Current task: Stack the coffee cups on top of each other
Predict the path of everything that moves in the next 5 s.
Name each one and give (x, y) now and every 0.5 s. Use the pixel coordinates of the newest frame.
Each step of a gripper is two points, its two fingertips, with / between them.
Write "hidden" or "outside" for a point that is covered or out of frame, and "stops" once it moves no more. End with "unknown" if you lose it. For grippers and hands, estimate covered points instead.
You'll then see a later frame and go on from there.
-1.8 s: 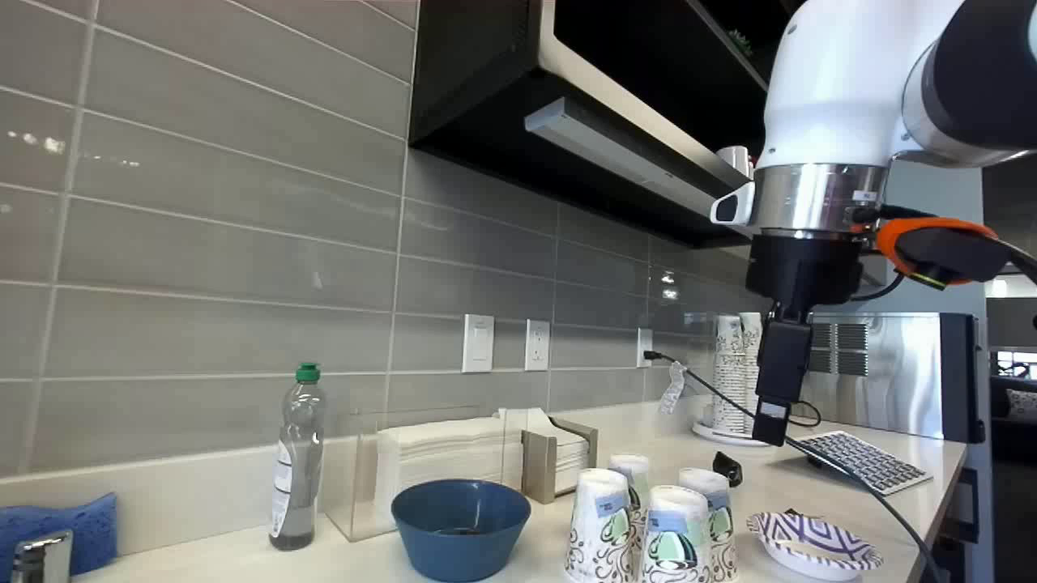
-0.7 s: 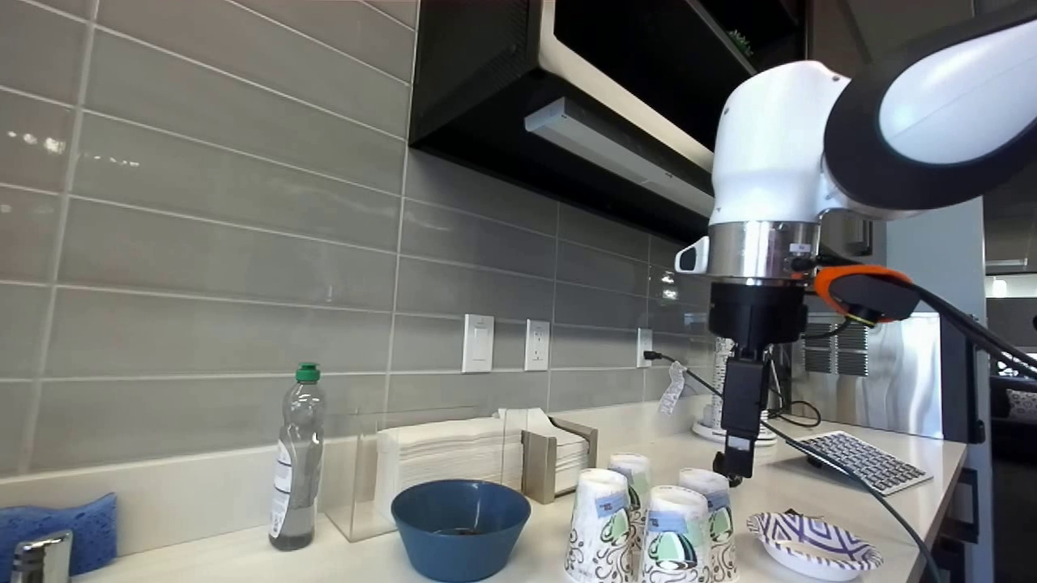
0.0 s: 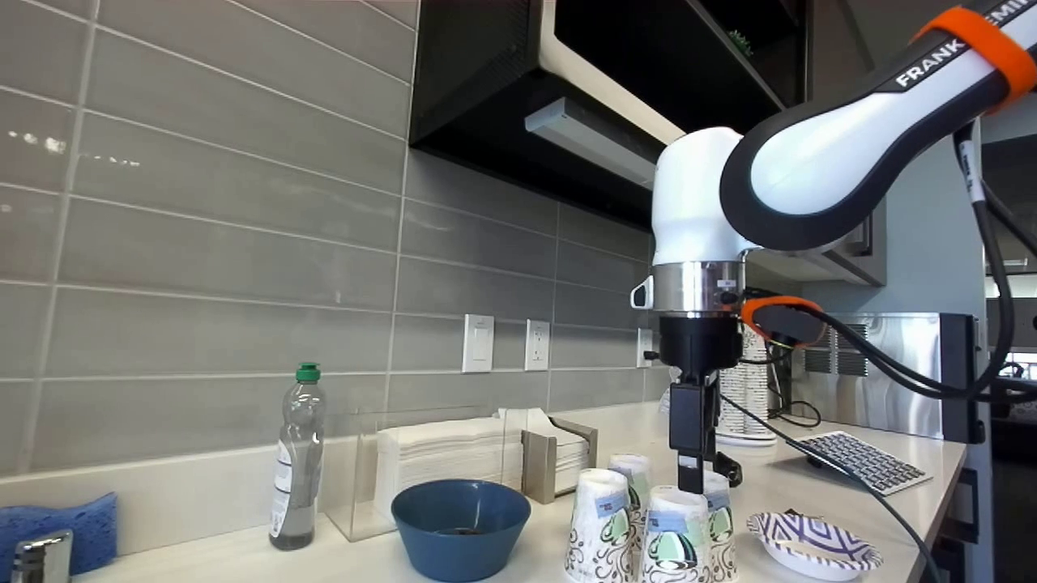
patterned paper coffee cup: (676, 549) (676, 549) (676, 549) (676, 549) (676, 549) (674, 550) (684, 505) (697, 449) (706, 411) (696, 425) (693, 431)
gripper: (705, 459)/(692, 489) (704, 470)/(690, 498) (694, 475)/(677, 502) (693, 483)/(677, 512) (688, 490)/(670, 518) (683, 502)/(670, 522) (685, 489)/(673, 509) (702, 407)/(693, 424) (712, 361)/(701, 377) (706, 382)/(693, 397) (700, 391)/(687, 405)

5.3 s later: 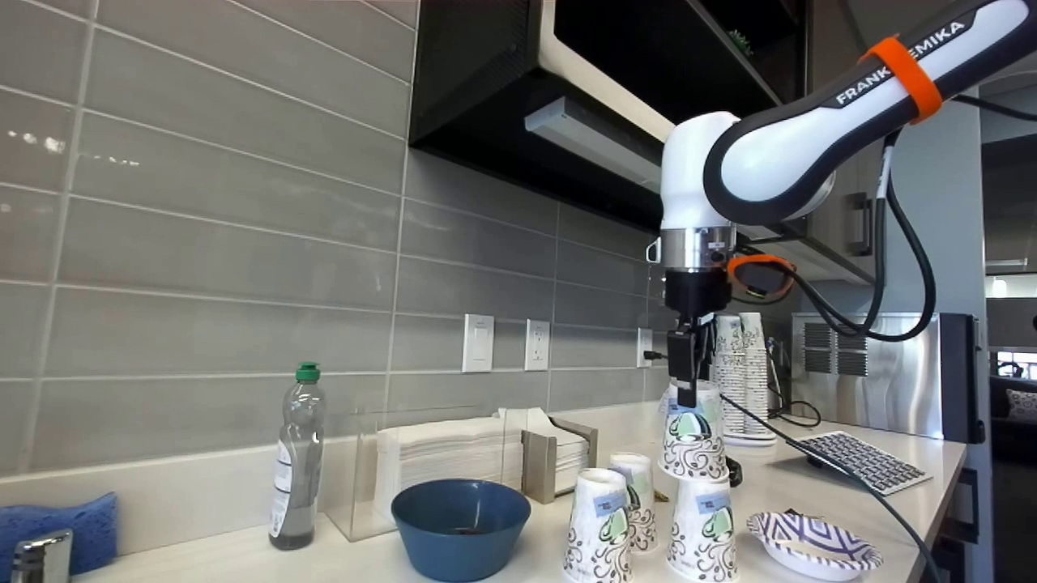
patterned paper coffee cup: (693, 432) (703, 435) (712, 440) (712, 476) (707, 518) stops
patterned paper coffee cup: (627, 504) (627, 504) (627, 504) (627, 504) (627, 504) (627, 504) (627, 504) (627, 504) (626, 499) (624, 482) (626, 447)
gripper: (701, 391)/(688, 405) (710, 391)/(697, 406) (720, 391)/(708, 406) (720, 401)/(708, 417) (717, 391)/(698, 412) (681, 399)/(666, 419) (653, 429)/(640, 450) (644, 444)/(632, 466) (639, 460)/(629, 476) (634, 457)/(625, 472) (638, 401)/(630, 417)

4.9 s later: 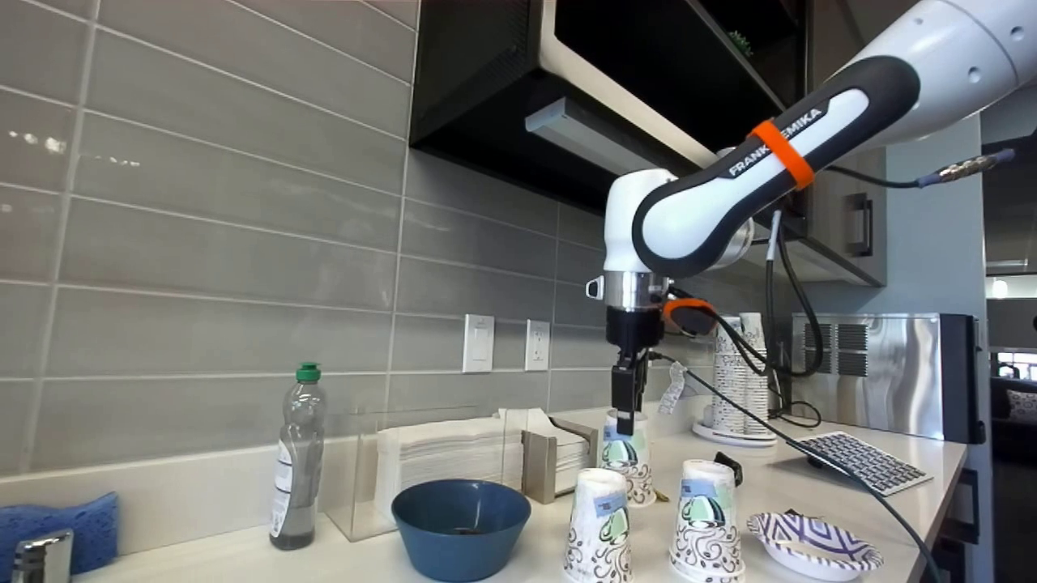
patterned paper coffee cup: (625, 460) (628, 414) (613, 413) (604, 435) (602, 471) (600, 508) (599, 520) (599, 521) (599, 524) (603, 515) (626, 474)
patterned paper coffee cup: (599, 530) (599, 530) (599, 530) (599, 530) (599, 530) (599, 530) (599, 530) (599, 531) (599, 532) (603, 523) (625, 484)
gripper: (634, 418)/(626, 434) (634, 367)/(629, 384) (619, 362)/(616, 380) (609, 381)/(605, 400) (606, 389)/(602, 407) (604, 400)/(595, 424) (594, 441)/(582, 467) (601, 460)/(588, 486) (608, 475)/(596, 501) (609, 479)/(600, 498) (638, 427)/(629, 444)

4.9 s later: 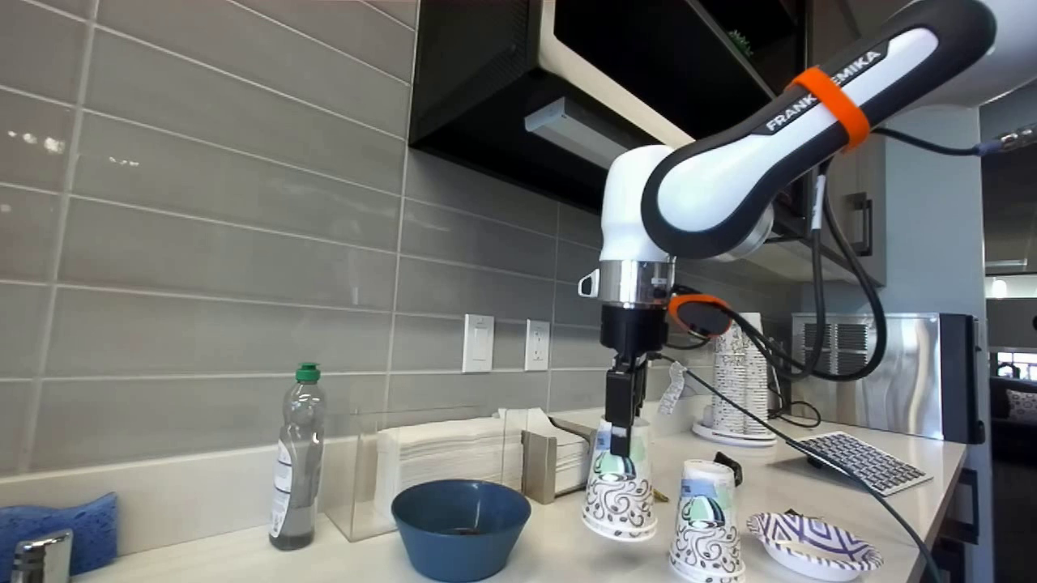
patterned paper coffee cup: (707, 518) (707, 518) (707, 518) (707, 518) (707, 518) (707, 518) (700, 517) (684, 516) (669, 514) stops
patterned paper coffee cup: (707, 528) (707, 528) (707, 528) (707, 528) (707, 528) (707, 528) (700, 527) (684, 525) (669, 524) stops
patterned paper coffee cup: (621, 478) (658, 449) (696, 421) (725, 401) (719, 415) (715, 430) (706, 446) (687, 465) (669, 484) (664, 491) (664, 493)
patterned paper coffee cup: (621, 487) (658, 459) (695, 430) (723, 409) (717, 423) (713, 439) (704, 456) (687, 475) (669, 494) (664, 500) (664, 503)
gripper: (631, 436)/(621, 453) (696, 358)/(687, 373) (734, 345)/(722, 358) (737, 369)/(724, 382) (731, 382)/(717, 393) (725, 393)/(712, 406) (720, 416)/(708, 430) (705, 443)/(693, 459) (679, 438)/(666, 453) (672, 424)/(654, 443) (682, 400)/(664, 418)

